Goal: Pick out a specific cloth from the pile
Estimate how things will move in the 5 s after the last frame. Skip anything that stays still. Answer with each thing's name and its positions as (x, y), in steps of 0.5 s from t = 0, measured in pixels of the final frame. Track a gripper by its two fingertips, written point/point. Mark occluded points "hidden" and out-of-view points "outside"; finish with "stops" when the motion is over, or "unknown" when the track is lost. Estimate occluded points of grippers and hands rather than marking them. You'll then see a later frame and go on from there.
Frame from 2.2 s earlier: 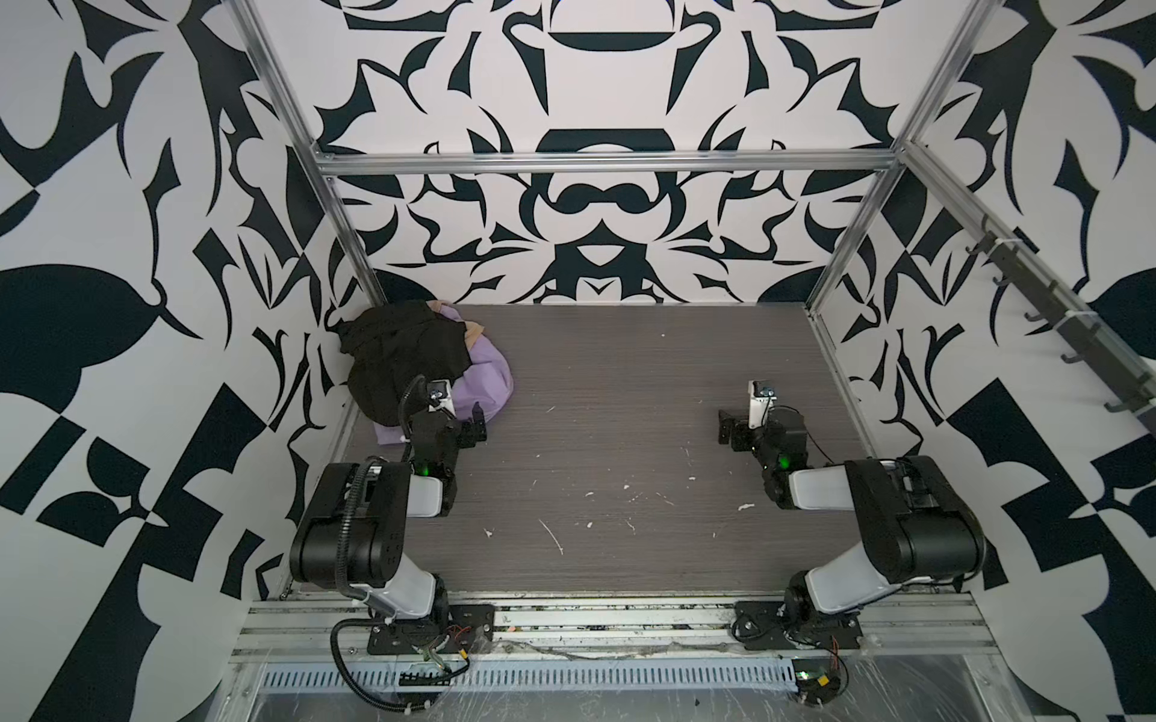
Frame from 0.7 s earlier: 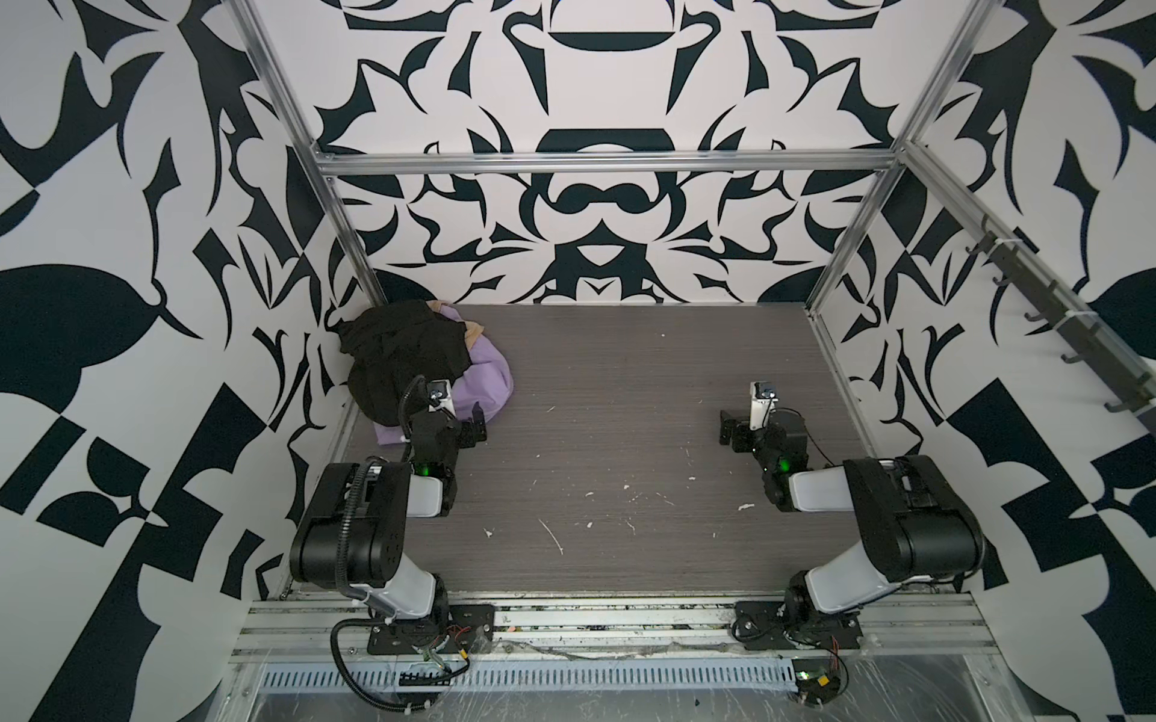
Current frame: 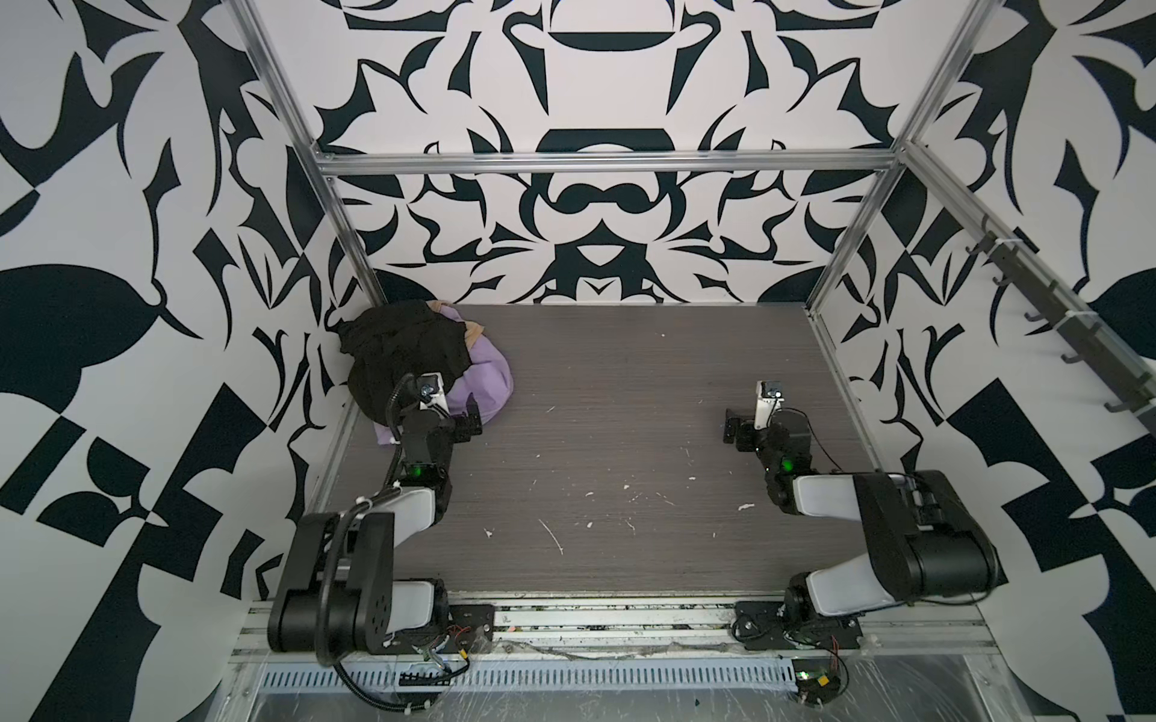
robot's left gripper: (423, 400)/(470, 395) (407, 390)/(453, 372) (435, 417)/(475, 392) (452, 420)/(490, 395) (456, 394)/(493, 373) (470, 372)/(494, 359) (477, 371)/(489, 365) (481, 371)/(483, 370) (480, 368)/(481, 367) (477, 364)/(478, 363) (475, 352)/(477, 351)
robot's right gripper: (729, 411)/(774, 412) (741, 351)/(781, 366) (658, 387)/(694, 397) (575, 396)/(609, 404) (550, 406)/(583, 410) (549, 407)/(582, 409) (548, 408)/(581, 410) (546, 407)/(579, 409) stops

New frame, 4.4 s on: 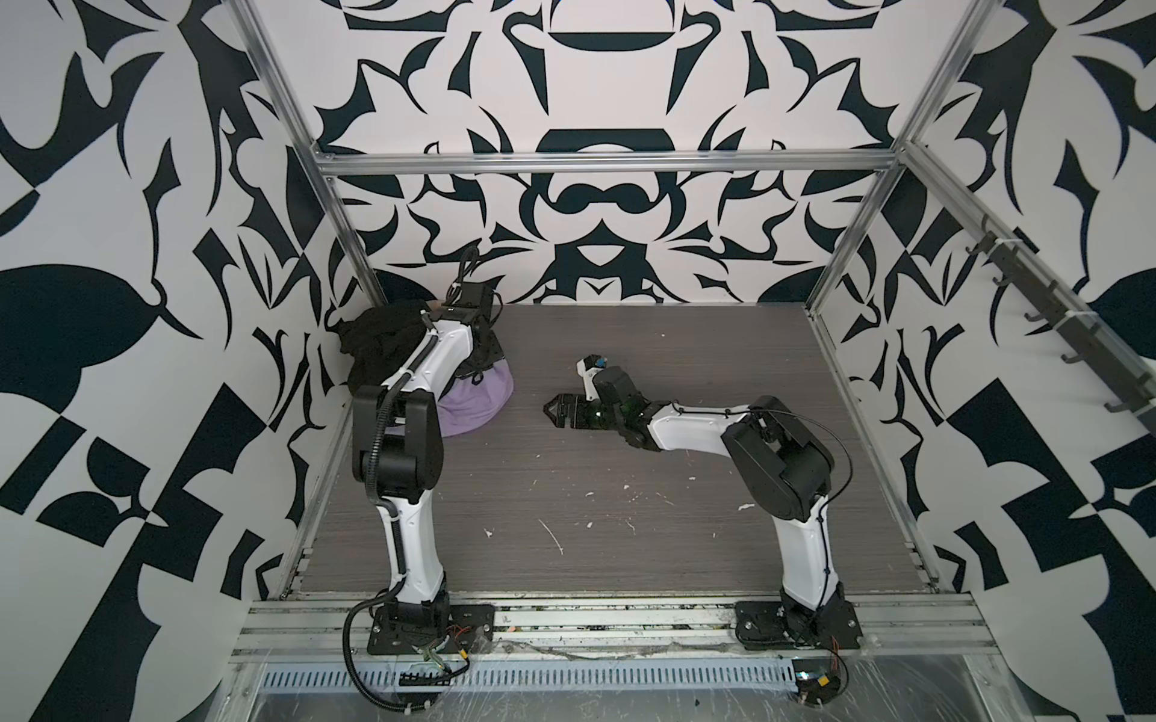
purple cloth: (462, 384) (462, 384) (461, 383) (459, 381) (457, 379) (454, 376) (452, 374) (451, 371) (450, 368) stops
robot's left gripper: (478, 365)/(479, 364) (475, 353)/(477, 352) (472, 348)/(474, 347) (467, 338)/(468, 337) (462, 331)/(463, 330) (454, 324)/(456, 323) (447, 311)/(449, 311) (446, 305)/(448, 304) (446, 296)/(448, 295) (447, 286)/(449, 285) (446, 269)/(448, 267)

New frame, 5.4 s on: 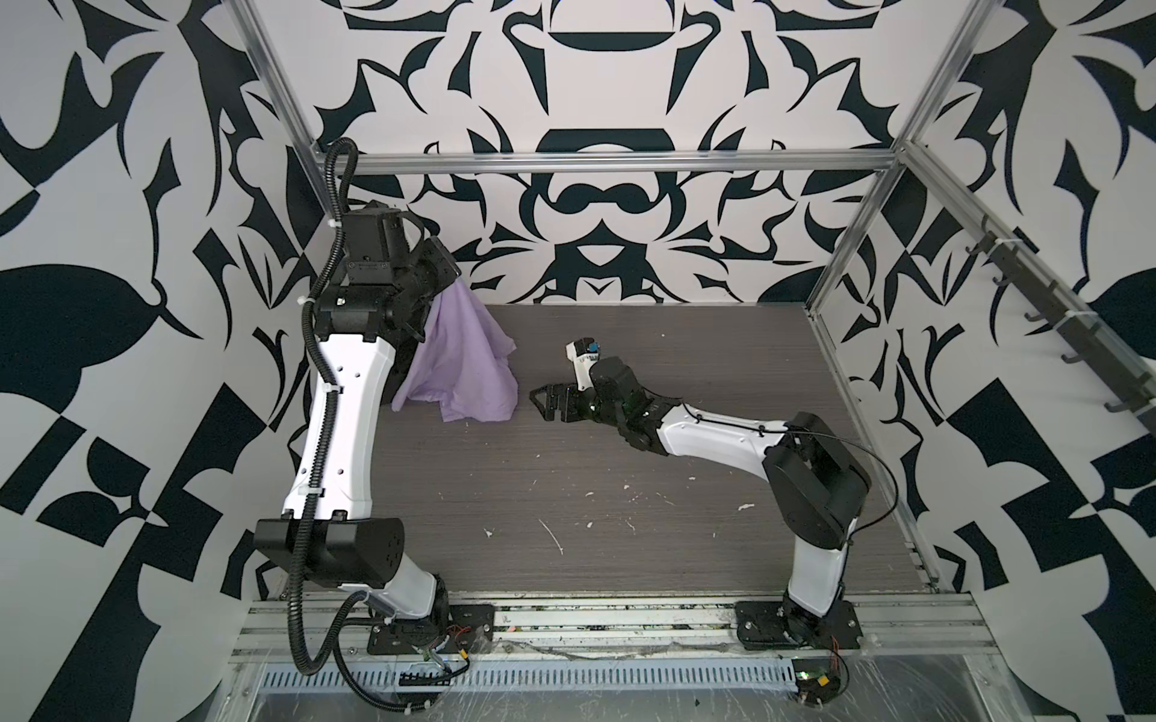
purple cloth: (461, 361) (473, 359) (484, 354) (496, 354) (520, 374) (524, 380) (524, 381) (525, 381) (536, 384) (558, 388) (605, 395)
robot's left gripper: (449, 260)/(451, 259) (447, 234)/(449, 232) (447, 214)/(448, 212) (465, 193)/(465, 192) (490, 238)/(490, 236) (490, 240)/(490, 238) (490, 245)/(491, 243) (490, 245)/(491, 243) (490, 244)/(490, 242) (523, 247)/(523, 246) (577, 262)/(578, 260)
robot's right gripper: (530, 395)/(566, 391) (532, 387)/(568, 382) (552, 382)/(590, 372) (565, 436)/(594, 406) (573, 475)/(593, 435) (564, 462)/(586, 430) (554, 452)/(568, 432) (558, 442)/(562, 437) (573, 425)/(575, 423) (615, 389)/(616, 387) (658, 378)/(661, 376)

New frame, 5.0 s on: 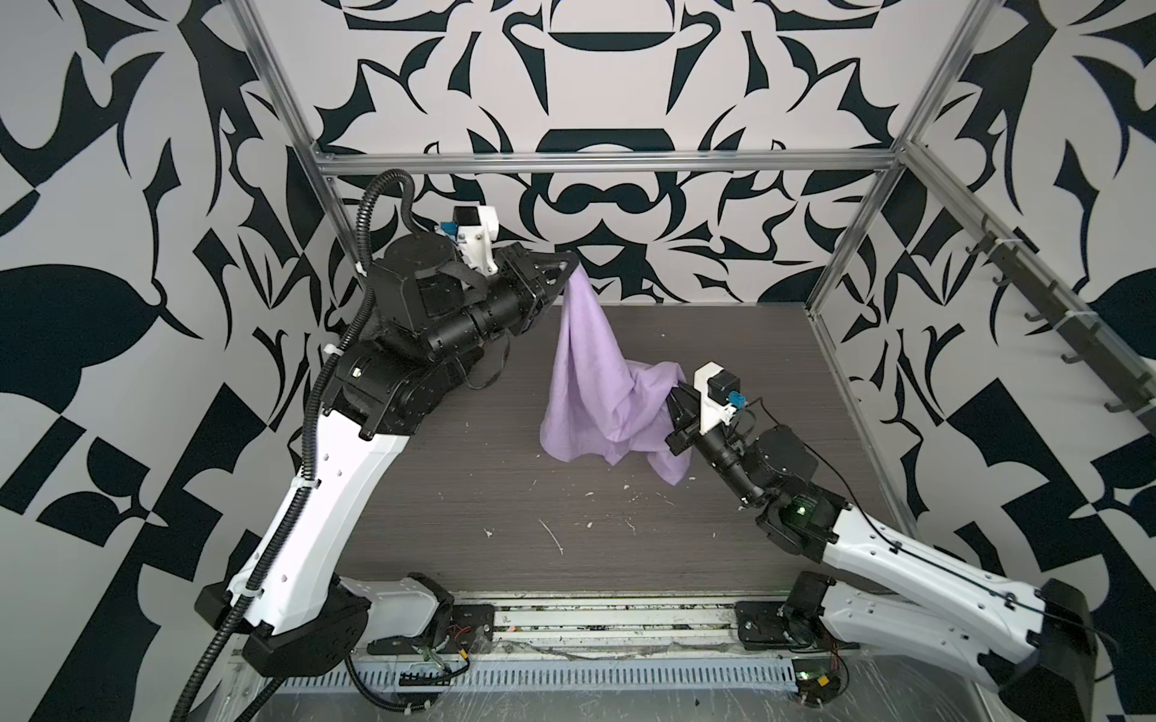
purple cloth: (605, 395) (652, 421) (673, 464) (657, 479) (642, 480) (630, 474) (625, 469) (616, 484) (613, 496) (618, 496) (625, 497)
robot's left gripper: (577, 262)/(578, 260) (629, 302)/(631, 300) (633, 386)/(635, 384) (586, 411)/(588, 410) (529, 434)/(531, 432) (505, 435)/(506, 433) (495, 429)/(496, 427) (500, 431)/(501, 429) (517, 479)/(519, 477) (560, 475)/(562, 474) (581, 463)/(583, 463)
robot's right gripper: (658, 378)/(661, 376) (701, 385)/(704, 383) (710, 412)/(712, 410) (699, 422)/(701, 421) (691, 425)/(693, 423) (686, 408)/(688, 407) (692, 393)/(694, 393) (681, 446)/(683, 444) (667, 525)/(668, 524) (627, 520)/(631, 516) (620, 513)/(640, 494)

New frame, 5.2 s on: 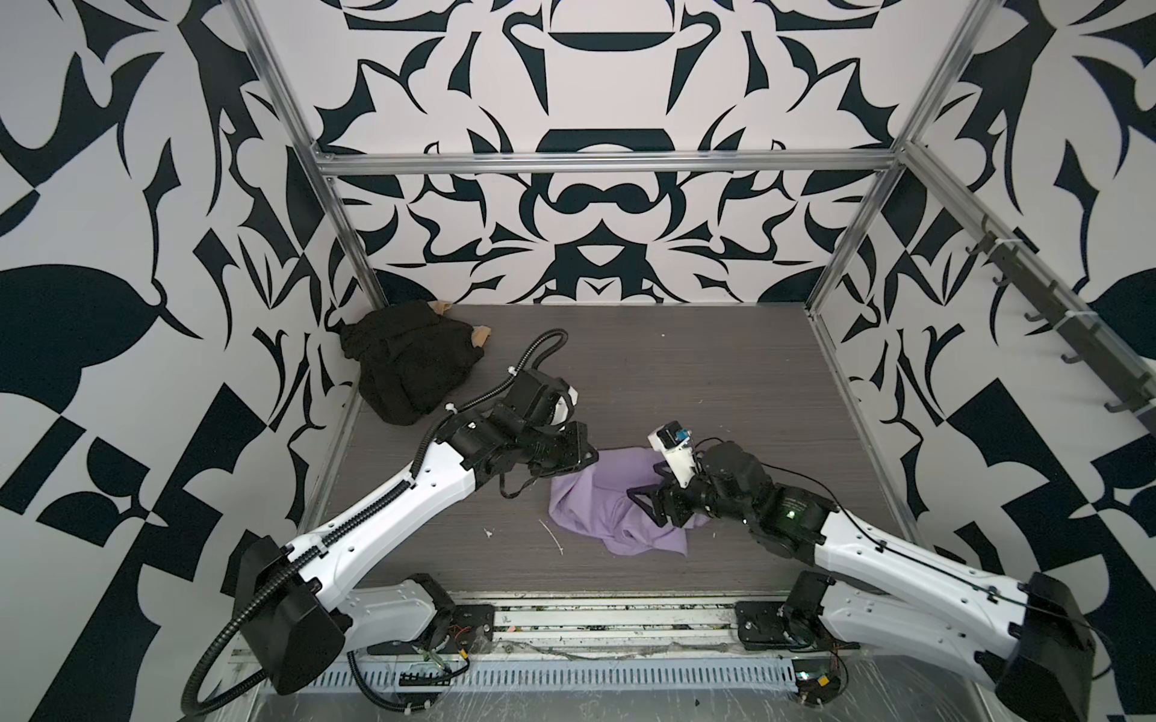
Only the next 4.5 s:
robot's left gripper: (596, 458)/(598, 458) (662, 466)/(664, 466) (715, 486)/(717, 487) (707, 504)/(717, 509) (695, 498)/(731, 516) (683, 440)/(731, 465) (540, 430)/(585, 449) (441, 416)/(485, 418) (443, 414)/(481, 414) (438, 410)/(482, 408)
robot's right gripper: (628, 493)/(654, 469) (700, 429)/(736, 423) (743, 426)/(779, 435) (769, 433)/(803, 448) (768, 435)/(802, 449) (758, 427)/(796, 438) (744, 422)/(786, 421) (736, 420)/(784, 416) (722, 432)/(768, 428) (730, 412)/(777, 414)

